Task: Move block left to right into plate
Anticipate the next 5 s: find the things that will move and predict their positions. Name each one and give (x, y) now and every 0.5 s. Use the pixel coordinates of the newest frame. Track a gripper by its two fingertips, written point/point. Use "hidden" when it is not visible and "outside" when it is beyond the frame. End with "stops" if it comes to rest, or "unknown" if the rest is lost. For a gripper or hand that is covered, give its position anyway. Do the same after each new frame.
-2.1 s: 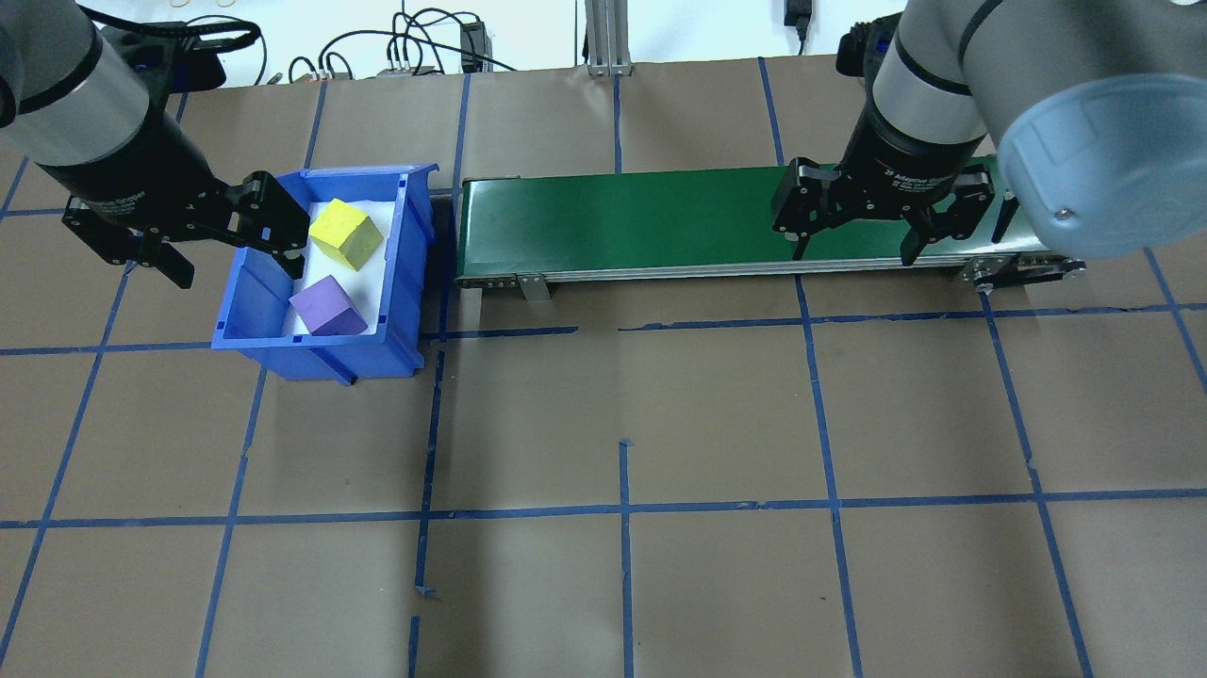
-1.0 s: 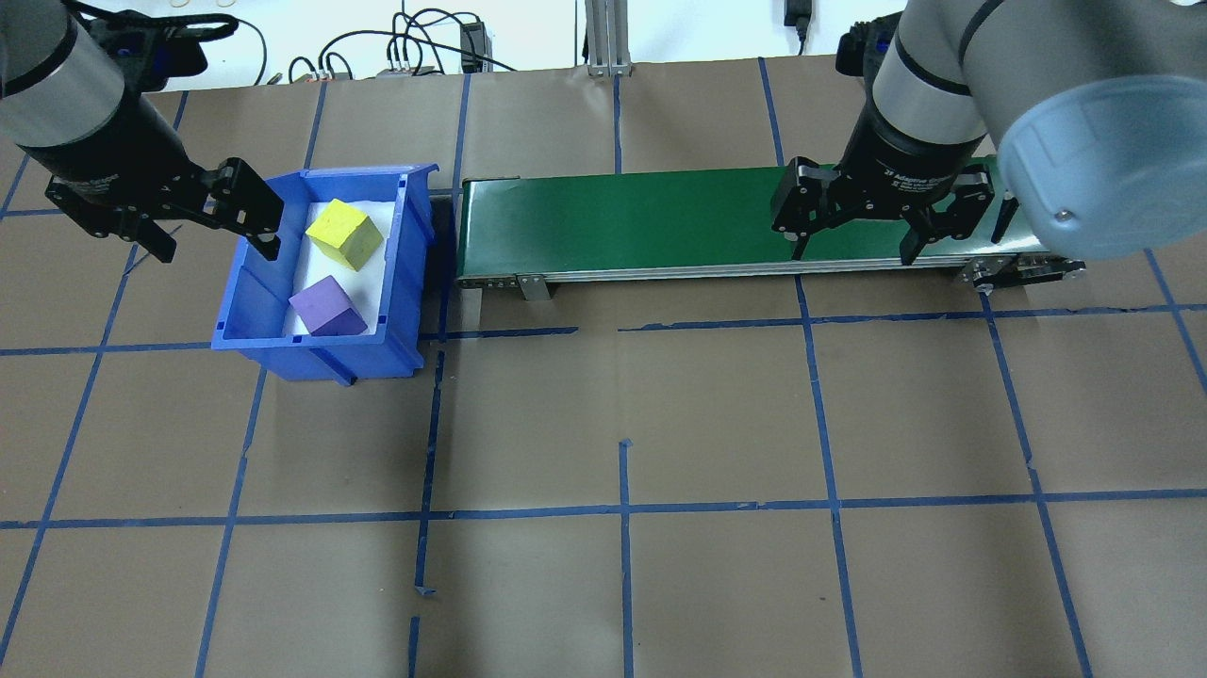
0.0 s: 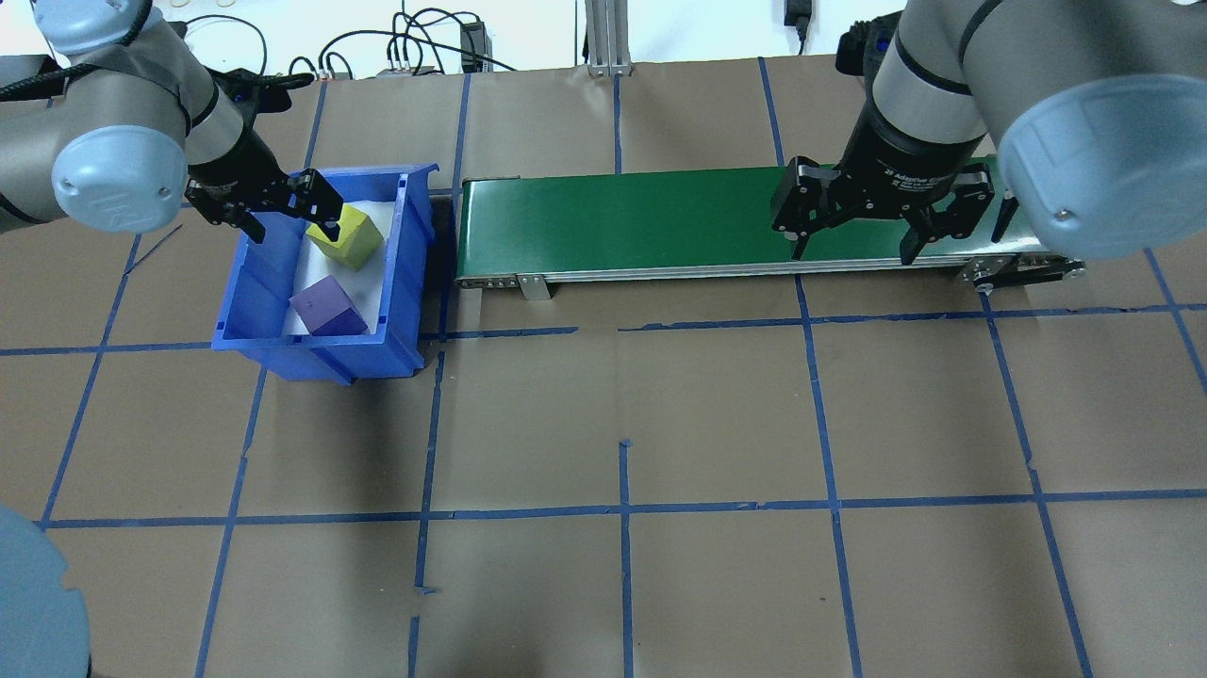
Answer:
yellow block: (345, 232) (345, 232) (345, 232) (345, 232) (345, 232) (345, 232) (345, 232) (345, 232) (345, 235) (348, 223) (345, 164)
robot's left gripper: (264, 236)/(334, 235) (280, 252)/(348, 249) (292, 286)/(359, 283) (287, 269)/(355, 266) (282, 231)/(349, 231) (282, 198)/(346, 202) (292, 191)/(352, 201) (308, 204)/(361, 224) (335, 239)/(368, 253) (336, 234)/(356, 243) (330, 171)/(354, 181)

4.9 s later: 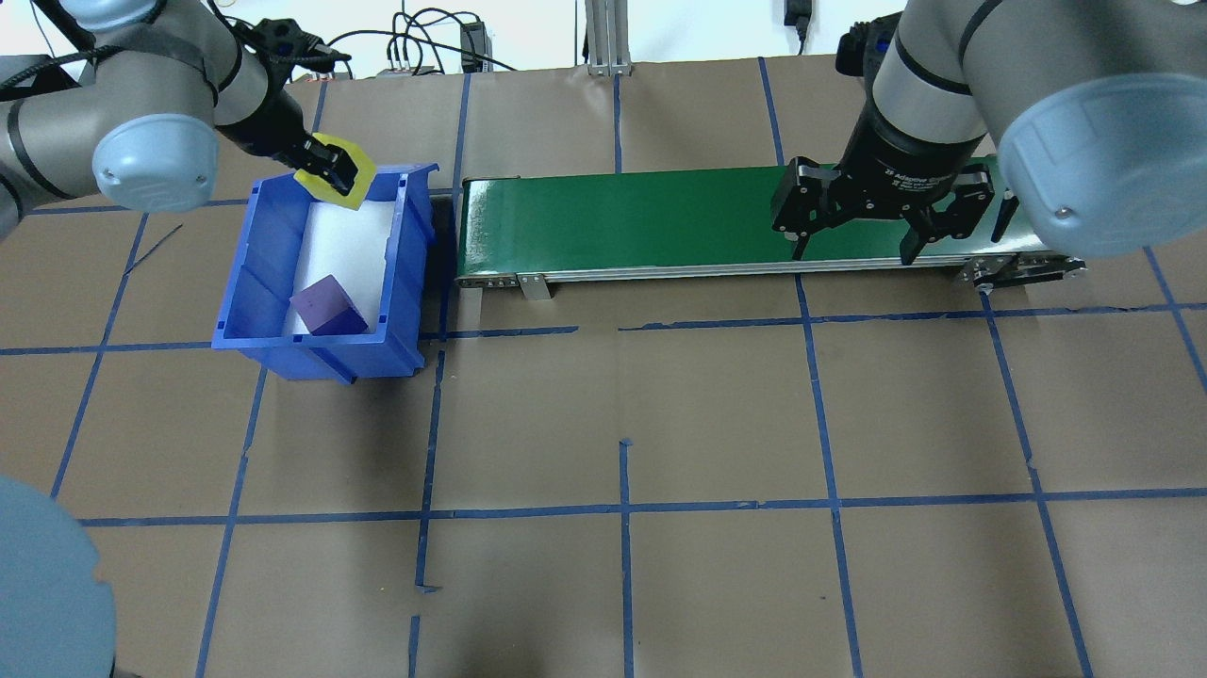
yellow block: (336, 169) (426, 137) (507, 174) (522, 203) (546, 203) (569, 202) (593, 202) (618, 200) (644, 200) (668, 198) (693, 198)
robot's left gripper: (325, 179)/(349, 189) (417, 142)/(443, 153) (482, 174)/(526, 193) (478, 193)/(535, 214) (419, 169)/(484, 192) (292, 170)/(355, 197) (282, 210)/(336, 243) (300, 248)/(345, 285) (304, 264)/(347, 300) (313, 284)/(355, 319) (325, 299)/(357, 326)
robot's right gripper: (797, 252)/(900, 258) (797, 253)/(900, 258) (798, 253)/(900, 258) (798, 253)/(900, 258) (796, 255)/(898, 259) (787, 268)/(884, 271) (822, 297)/(918, 291) (830, 315)/(923, 311) (888, 257)/(976, 265) (924, 195)/(1003, 210) (929, 183)/(998, 210)

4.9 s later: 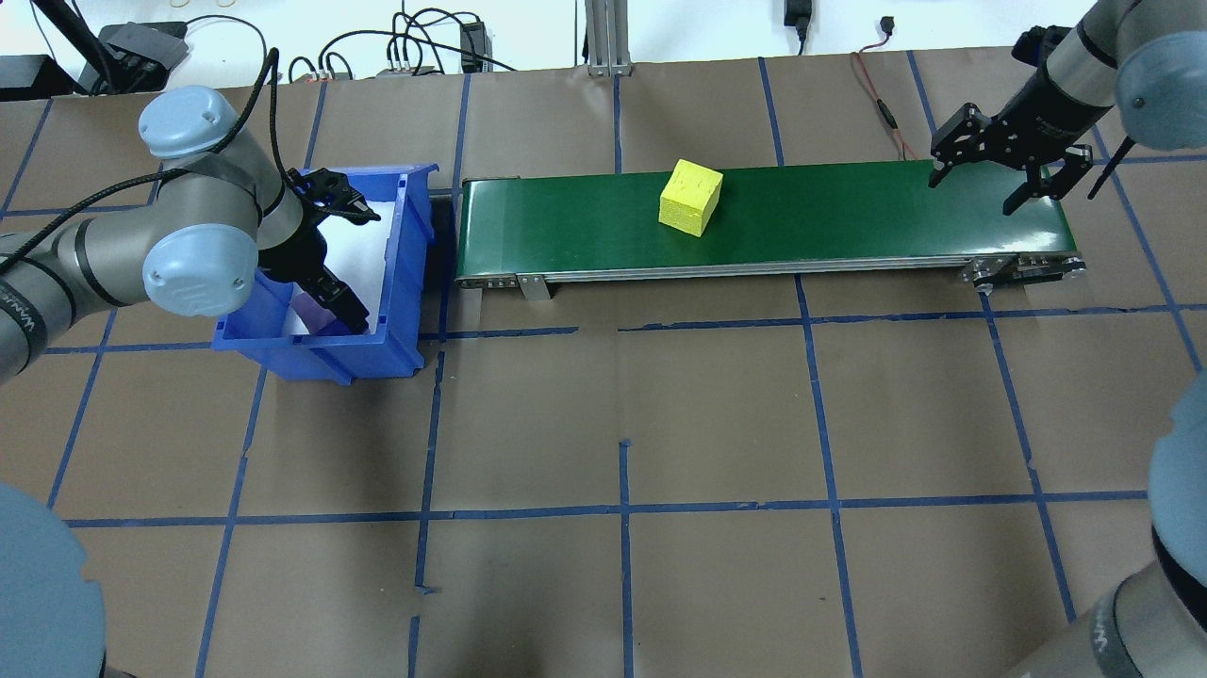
yellow block: (690, 198) (714, 196) (740, 194) (764, 194) (787, 192) (813, 192) (838, 190) (863, 190) (889, 188) (913, 187) (938, 187)
purple block: (328, 309) (328, 309) (311, 250) (357, 172) (467, 176) (513, 205) (542, 220) (567, 218) (591, 217) (616, 215) (641, 214)
robot's left gripper: (322, 298)/(358, 327) (331, 293)/(353, 311) (313, 238)/(339, 255) (337, 118)/(370, 136) (469, 154)/(502, 166) (498, 179)/(554, 196) (486, 178)/(551, 196) (404, 172)/(478, 194) (242, 246)/(336, 264) (197, 277)/(300, 295) (190, 240)/(294, 256)
robot's right gripper: (932, 184)/(1002, 210) (929, 192)/(990, 218) (929, 198)/(988, 225) (931, 196)/(989, 224) (930, 194)/(988, 227) (927, 195)/(985, 225) (927, 187)/(984, 216) (925, 183)/(980, 214) (924, 182)/(979, 212) stops

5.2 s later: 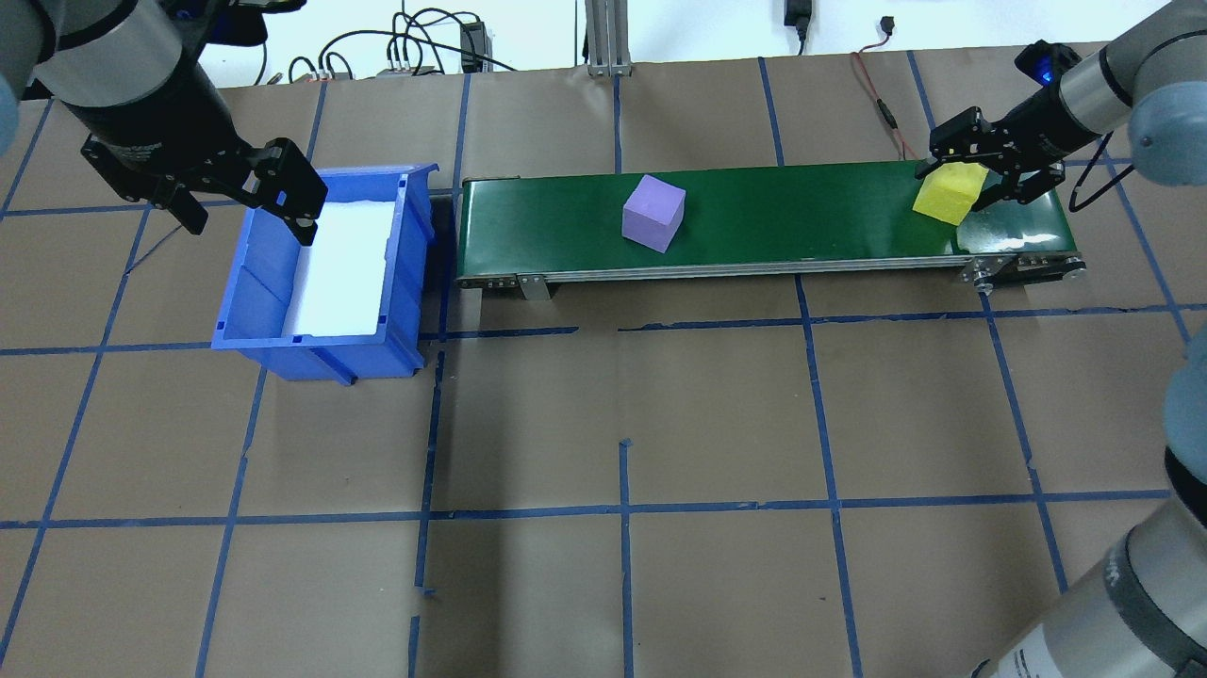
yellow block: (951, 188) (952, 182) (961, 182) (1063, 209) hidden hidden hidden hidden hidden hidden hidden
purple block: (653, 213) (677, 213) (702, 211) (727, 209) (753, 208) (778, 206) (803, 205) (830, 205) (856, 203) (882, 203) (908, 201)
robot's left gripper: (202, 226)/(305, 238) (214, 232)/(317, 240) (208, 231)/(312, 240) (204, 231)/(309, 241) (206, 233)/(310, 242) (212, 234)/(315, 244) (217, 240)/(320, 249) (219, 242)/(321, 251) (218, 244)/(320, 254) (217, 247)/(319, 256) (222, 253)/(323, 263)
robot's right gripper: (918, 174)/(970, 205) (922, 181)/(951, 197) (941, 184)/(958, 193) (1047, 214)/(1062, 220) outside outside outside outside outside outside (1078, 239)/(1135, 252)

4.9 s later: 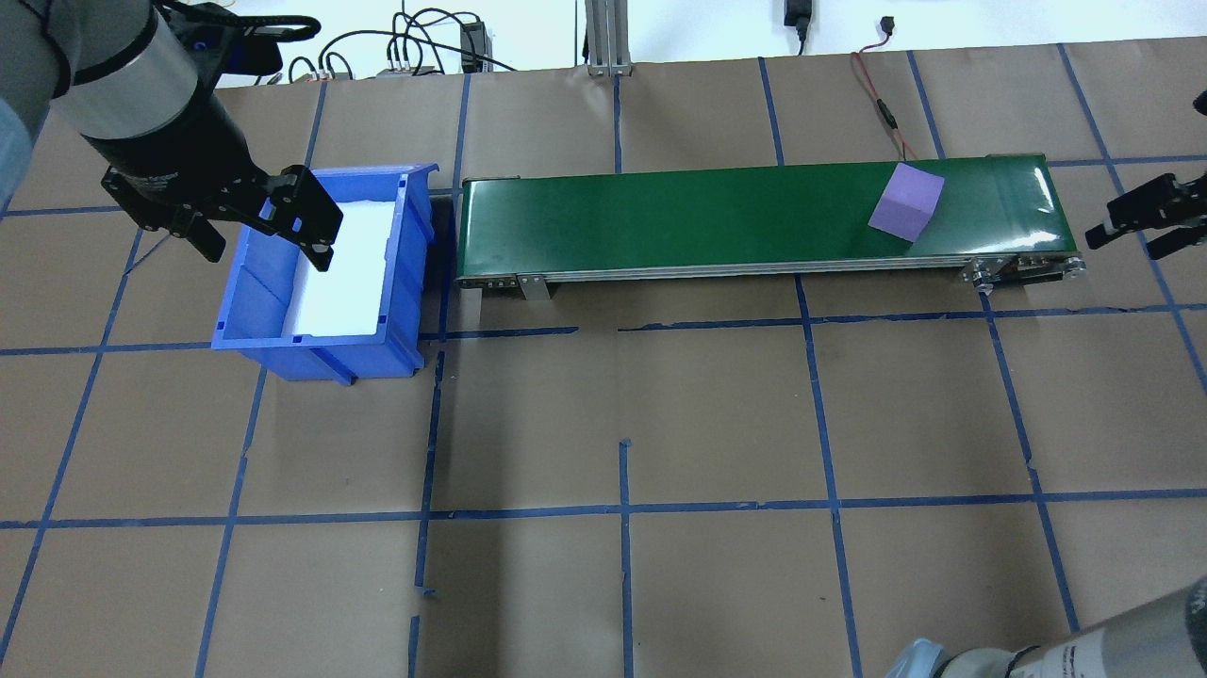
purple block: (905, 202) (931, 200) (958, 199) (982, 198) (986, 198) (990, 208) (1028, 189) (1150, 222) hidden hidden hidden
robot's right gripper: (1093, 243)/(1151, 254) (991, 207)/(1044, 235) (966, 181)/(1018, 212) (957, 170)/(1008, 200) (955, 174)/(1001, 200) (954, 207)/(986, 225) (992, 188)/(1025, 203) (1136, 247)/(1174, 249) outside outside outside

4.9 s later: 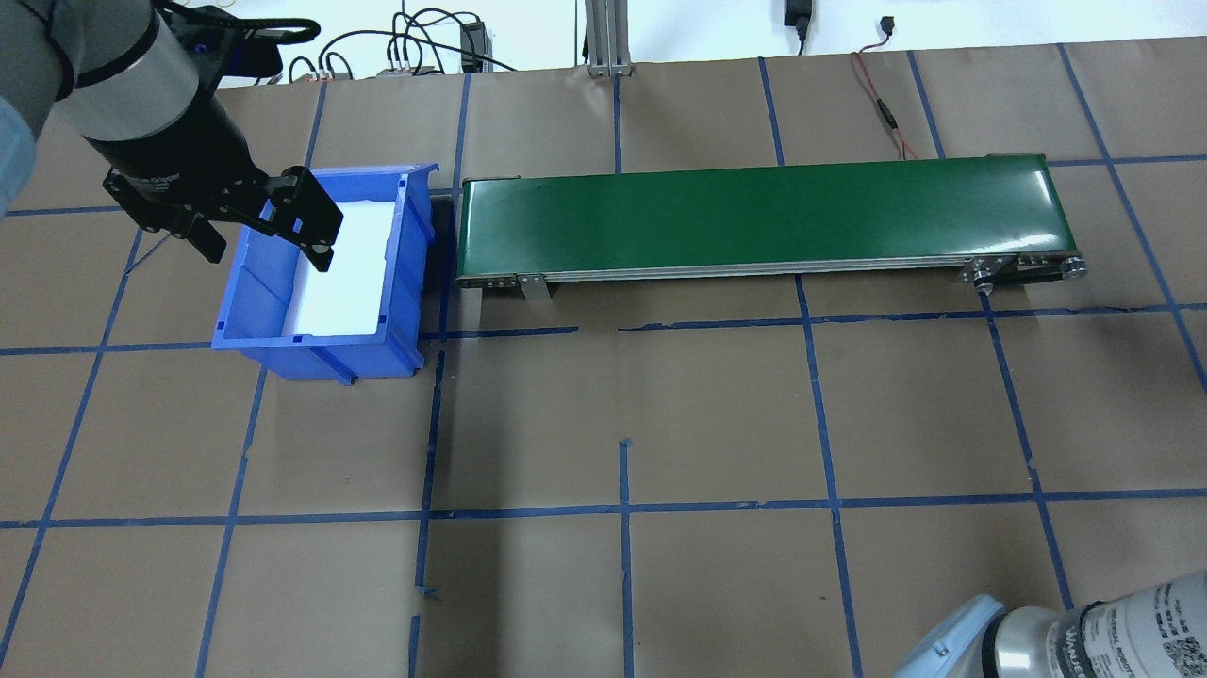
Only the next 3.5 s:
robot's right gripper: outside outside (1193, 260)/outside (1002, 252)/(1118, 250) (865, 257)/(981, 268) (841, 261)/(955, 275) (843, 229)/(955, 241) (841, 226)/(952, 238)

